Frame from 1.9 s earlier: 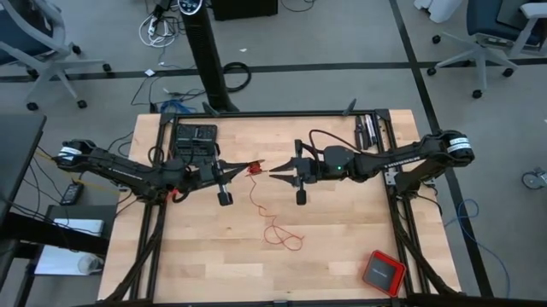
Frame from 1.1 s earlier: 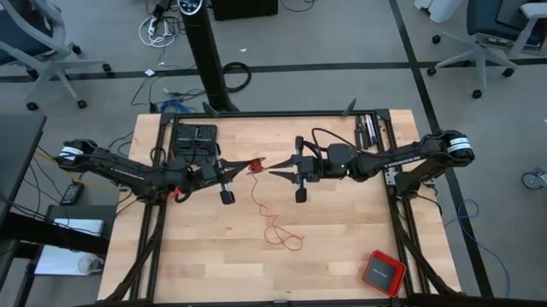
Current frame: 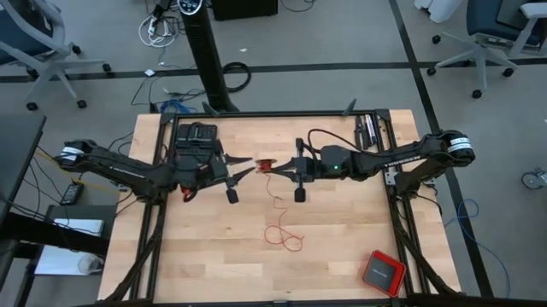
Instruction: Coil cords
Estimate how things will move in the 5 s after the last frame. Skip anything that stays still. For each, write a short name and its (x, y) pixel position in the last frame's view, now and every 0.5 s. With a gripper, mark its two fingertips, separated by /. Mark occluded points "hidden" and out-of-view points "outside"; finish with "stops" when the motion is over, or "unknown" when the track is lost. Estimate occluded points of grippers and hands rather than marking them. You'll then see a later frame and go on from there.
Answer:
robot's left gripper: (252, 158)/(255, 167) (258, 159)/(260, 168) (265, 163)/(266, 169) (262, 161)/(262, 161) (260, 155)/(260, 155) (261, 157)/(261, 157) (262, 158)/(262, 158) (263, 159)/(263, 159) (262, 161)/(262, 161) (257, 150)/(257, 150) (264, 166)/(264, 166)
robot's right gripper: (272, 170)/(272, 170) (273, 176)/(273, 176) (273, 179)/(273, 178) (278, 175)/(278, 172) (274, 177)/(274, 175) (274, 171)/(275, 168) (276, 168)/(276, 166) (273, 165)/(274, 163) (278, 158)/(278, 157) (270, 188)/(270, 188) (288, 165)/(288, 165)

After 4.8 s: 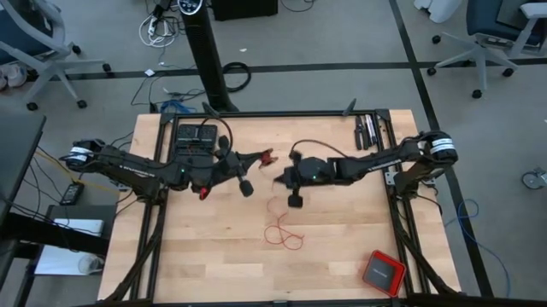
spool of red wire: (267, 159) (262, 174) (257, 171) (256, 164) (260, 164) (254, 165) (249, 159) (253, 157) (261, 161) (256, 165) (253, 171)
robot's left gripper: (261, 155)/(261, 155) (259, 169)/(259, 169) (256, 166)/(256, 166) (248, 150)/(248, 150) (256, 160)/(256, 160) (251, 165)/(251, 165) (244, 153)/(244, 153) (248, 146)/(248, 146) (254, 157)/(254, 157) (237, 162)/(237, 162) (253, 183)/(253, 183)
robot's right gripper: (275, 180)/(275, 180) (296, 156)/(296, 156) (286, 183)/(286, 183) (272, 205)/(272, 205) (278, 178)/(278, 178) (305, 149)/(305, 149) (310, 196)/(310, 196) (285, 203)/(285, 203) (294, 184)/(294, 181) (285, 177)/(285, 172) (271, 181)/(271, 176)

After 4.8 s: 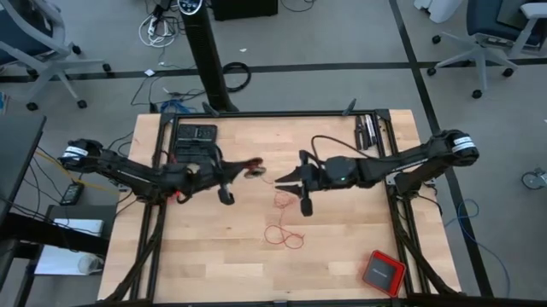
spool of red wire: (254, 168) (253, 176) (251, 184) (250, 189) (250, 189) (250, 189) (250, 175) (252, 163) (252, 171) (251, 181) (251, 179)
robot's left gripper: (248, 165)/(248, 165) (247, 186)/(247, 186) (245, 177)/(245, 177) (246, 188)/(246, 188) (248, 184)/(248, 184) (246, 193)/(246, 193) (245, 171)/(245, 171) (248, 156)/(248, 156) (250, 166)/(250, 166) stops
robot's right gripper: (276, 187)/(276, 182) (267, 170)/(267, 165) (266, 189)/(266, 185) (264, 189)/(264, 185) (267, 188)/(267, 184) (268, 190)/(267, 187) (264, 170)/(264, 166) (263, 153)/(263, 151) (265, 168)/(264, 165) (265, 181)/(265, 178) (265, 178)/(265, 175)

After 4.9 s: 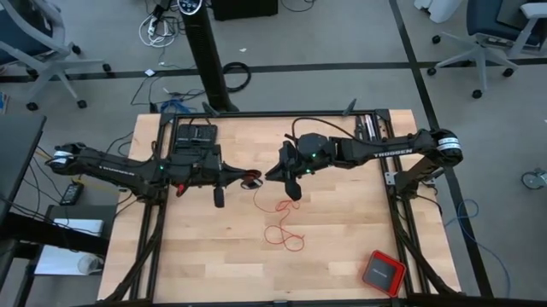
spool of red wire: (251, 180) (251, 177) (248, 178) (250, 181) (252, 186) (250, 185) (250, 179) (250, 180) (249, 181) (247, 198) (246, 206)
robot's left gripper: (248, 172)/(248, 172) (247, 169)/(247, 169) (243, 181)/(243, 181) (248, 172)/(248, 172) (248, 183)/(248, 184) (246, 180)/(246, 180) (245, 173)/(245, 173) (246, 175)/(246, 175) (244, 173)/(244, 173) (245, 189)/(245, 189) (242, 200)/(242, 200)

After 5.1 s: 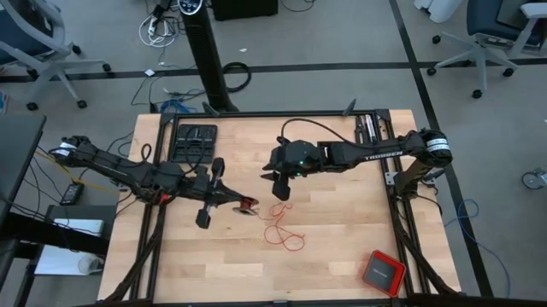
spool of red wire: (245, 206) (244, 203) (244, 204) (245, 200) (245, 195) (246, 192) (248, 192) (247, 190) (245, 184) (249, 172) (256, 164)
robot's left gripper: (243, 198)/(243, 198) (241, 195)/(241, 195) (240, 197)/(240, 197) (240, 191)/(240, 191) (241, 188)/(241, 188) (241, 185)/(241, 185) (245, 185)/(245, 185) (243, 186)/(243, 186) (241, 180)/(241, 180) (246, 166)/(246, 166) (255, 161)/(255, 161)
robot's right gripper: (262, 178)/(263, 171) (268, 200)/(269, 192) (265, 197)/(266, 190) (261, 202)/(261, 195) (258, 202)/(258, 195) (257, 197)/(256, 190) (257, 193)/(257, 191) (260, 185)/(260, 184) (260, 184)/(260, 184) (261, 196)/(261, 196) (260, 205)/(260, 205)

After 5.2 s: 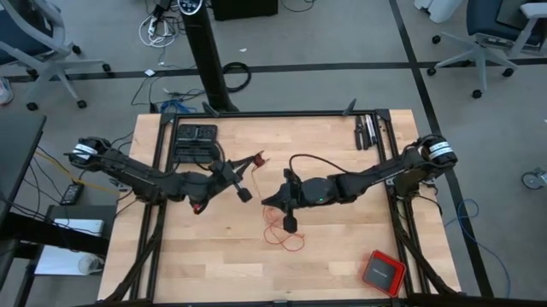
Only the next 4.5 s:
spool of red wire: (259, 161) (258, 179) (253, 194) (248, 183) (248, 167) (251, 167) (253, 174) (251, 183) (250, 189) (251, 196)
robot's left gripper: (254, 158)/(254, 158) (251, 177)/(251, 177) (250, 193)/(250, 193) (244, 179)/(244, 179) (243, 162)/(243, 162) (245, 159)/(245, 159) (247, 170)/(247, 170) (244, 179)/(244, 179) (245, 189)/(245, 189) (246, 195)/(246, 195)
robot's right gripper: (263, 202)/(263, 202) (278, 181)/(278, 181) (280, 160)/(280, 160) (265, 183)/(265, 183) (262, 211)/(262, 211) (254, 221)/(253, 221) (279, 210)/(279, 202) (296, 200)/(296, 192) (277, 191)/(277, 182) (264, 190)/(264, 181)

